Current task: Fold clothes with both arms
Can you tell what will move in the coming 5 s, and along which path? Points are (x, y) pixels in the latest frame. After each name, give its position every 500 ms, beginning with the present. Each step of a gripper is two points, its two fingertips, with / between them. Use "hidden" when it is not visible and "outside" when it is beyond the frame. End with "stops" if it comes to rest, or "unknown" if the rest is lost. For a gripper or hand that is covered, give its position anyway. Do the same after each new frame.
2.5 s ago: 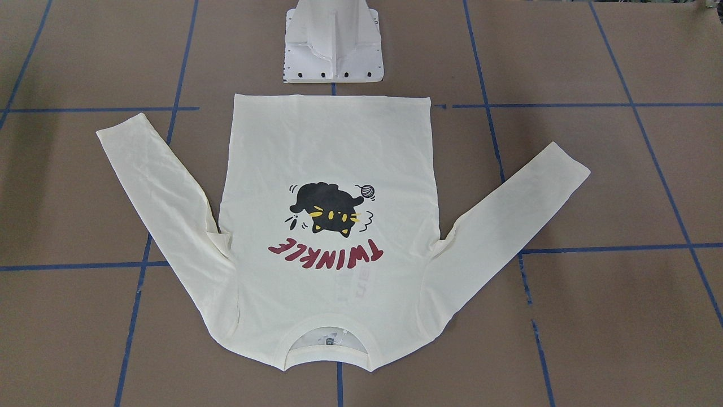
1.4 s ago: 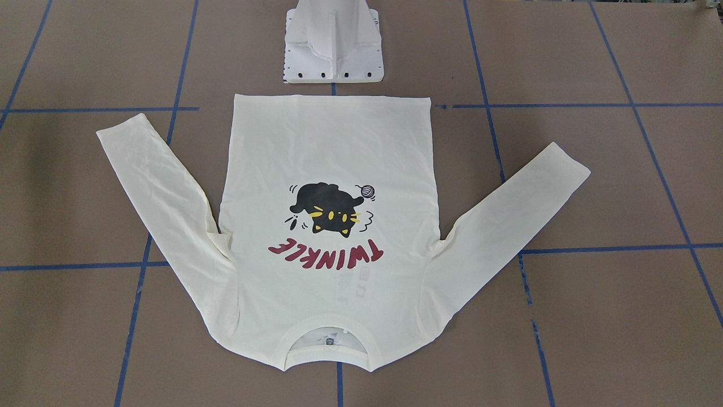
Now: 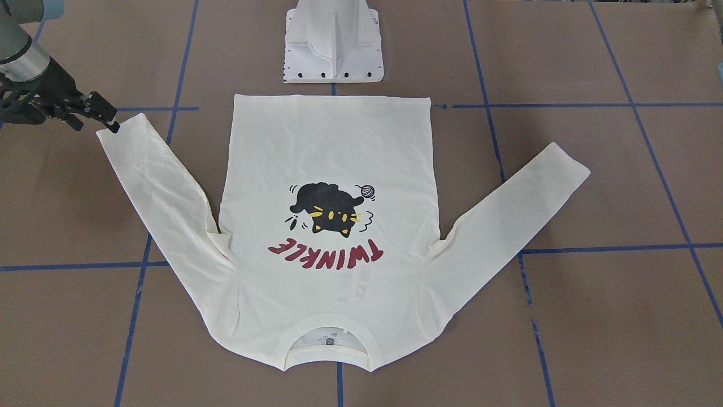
robot's right gripper: (117, 131)/(83, 129) (135, 118)/(99, 114) (137, 130)/(101, 124) (135, 130)/(100, 124) (138, 127)/(102, 121) (137, 128)/(103, 122) (132, 129)/(113, 126) (126, 128)/(125, 127) (140, 130)/(140, 130) (185, 175)/(184, 175) (223, 229)/(222, 229)

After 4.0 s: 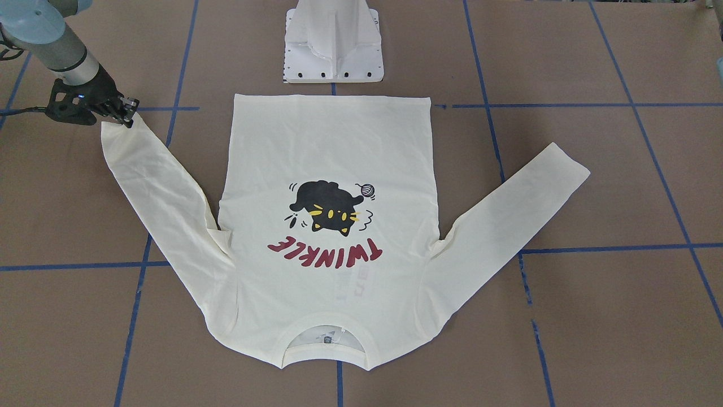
cream long-sleeve shirt with cat print: (336, 228) (340, 230) (345, 232) (350, 233) (355, 232) stops
robot's left gripper: outside outside outside outside outside outside outside outside outside/(716, 206) (693, 210)/(653, 208) (593, 180)/(563, 189)
robot's right gripper: (137, 128)/(137, 128) (180, 169)/(180, 169) (220, 225)/(220, 225) (290, 271)/(290, 271) (381, 306)/(380, 306) (430, 282)/(430, 282) (444, 260)/(443, 260) (456, 254)/(437, 260) (470, 247)/(424, 254) (348, 256)/(305, 256) (212, 231)/(163, 233)

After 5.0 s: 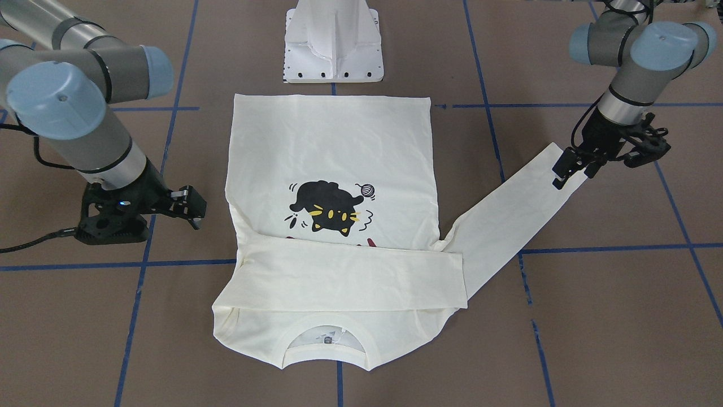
robot's left gripper: (588, 179)/(559, 188) (590, 163)/(563, 176) (585, 161)/(558, 174) (585, 161)/(560, 174) (583, 163)/(561, 174) (577, 166)/(565, 173) (576, 167)/(566, 172) (573, 168)/(567, 171) (567, 167)/(566, 168) (546, 157)/(546, 157) (516, 178)/(515, 178)
robot's right gripper: (202, 227)/(153, 230) (156, 208)/(107, 212) (153, 207)/(104, 211) (154, 207)/(105, 211) (157, 207)/(108, 211) (157, 207)/(108, 211) (158, 207)/(108, 211) (158, 207)/(108, 211) (156, 207)/(107, 211) (154, 206)/(105, 210) (146, 205)/(97, 209)

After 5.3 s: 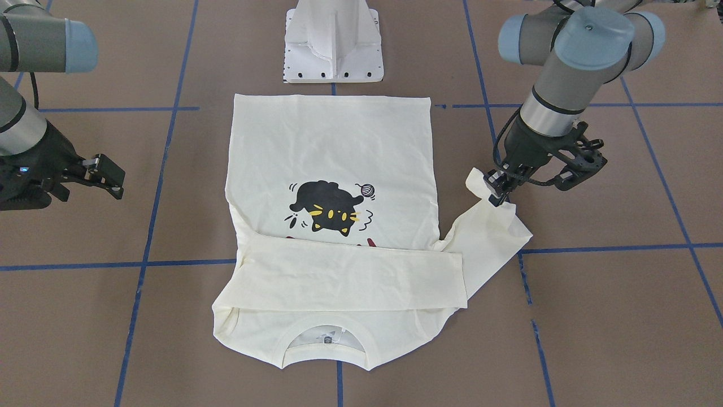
robot's left gripper: (494, 205)/(494, 205) (425, 266)/(424, 267) (328, 273)/(327, 274) (299, 274)/(298, 274) (266, 266)/(258, 268) (284, 254)/(242, 262) (346, 221)/(304, 225) (439, 171)/(399, 168) (460, 155)/(420, 151) stops
robot's right gripper: (121, 195)/(71, 197) (92, 183)/(42, 184) (90, 184)/(40, 185) (90, 187)/(40, 187) (90, 189)/(40, 189) (92, 190)/(43, 190) (138, 191)/(93, 190) (214, 155)/(176, 153) (252, 120)/(218, 117) (257, 110)/(226, 107) (249, 110)/(230, 108)

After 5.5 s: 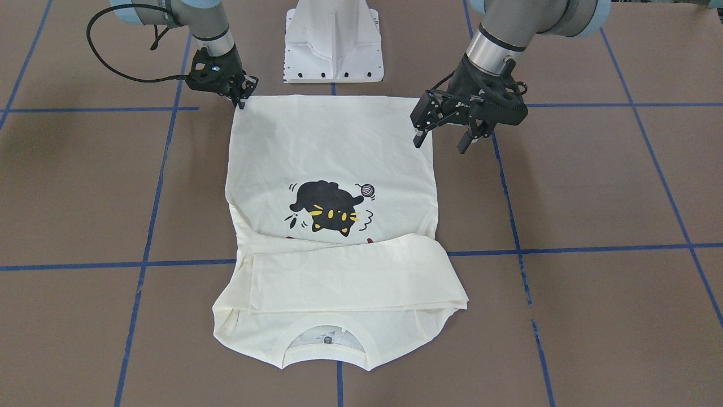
cream long-sleeve shirt with cat print: (336, 233) (336, 233) (336, 233) (336, 232) (336, 232) (336, 232) (336, 232) (336, 232) (336, 231) (337, 229) (336, 218)
robot's left gripper: (458, 153)/(417, 147) (462, 151)/(424, 149) (436, 122)/(407, 128) (433, 101)/(406, 110) (434, 97)/(411, 106) (438, 95)/(414, 104) (437, 97)/(414, 106) (436, 98)/(415, 107) (432, 101)/(419, 106) (424, 103)/(422, 104) (413, 95)/(412, 96)
robot's right gripper: (243, 108)/(238, 108) (244, 102)/(244, 102) (244, 94)/(243, 94) (246, 93)/(245, 93) (246, 93)/(246, 93) (245, 94)/(244, 94) stops

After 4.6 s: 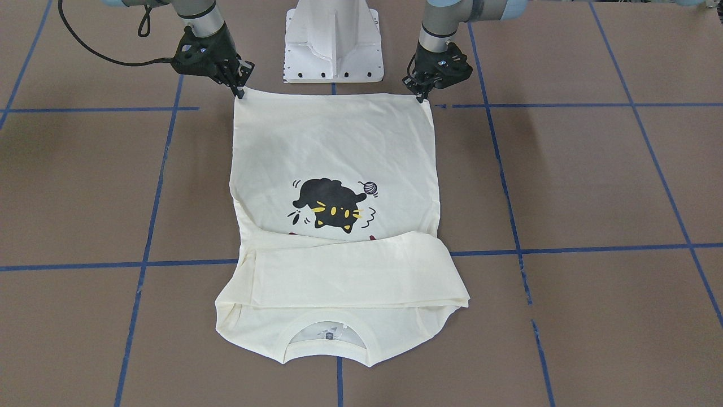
cream long-sleeve shirt with cat print: (338, 228) (335, 214) (333, 198) (330, 167) (329, 158) (331, 176) (332, 194) (333, 201) stops
robot's left gripper: (421, 102)/(419, 103) (413, 89)/(411, 90) (413, 62)/(411, 63) (404, 21)/(402, 21) (402, 20)/(400, 20) (418, 68)/(416, 68) (427, 113)/(425, 114) (449, 162)/(447, 163) (449, 211)/(447, 212) (448, 227)/(447, 227) (447, 229)/(445, 229)
robot's right gripper: (241, 98)/(241, 97) (241, 92)/(241, 92) (235, 60)/(234, 60) (230, 26)/(230, 26) (227, 42)/(226, 42) (217, 92)/(217, 92) (209, 149)/(208, 149) (216, 189)/(216, 189) (223, 235)/(223, 235) (226, 249)/(225, 249) (225, 250)/(224, 250)

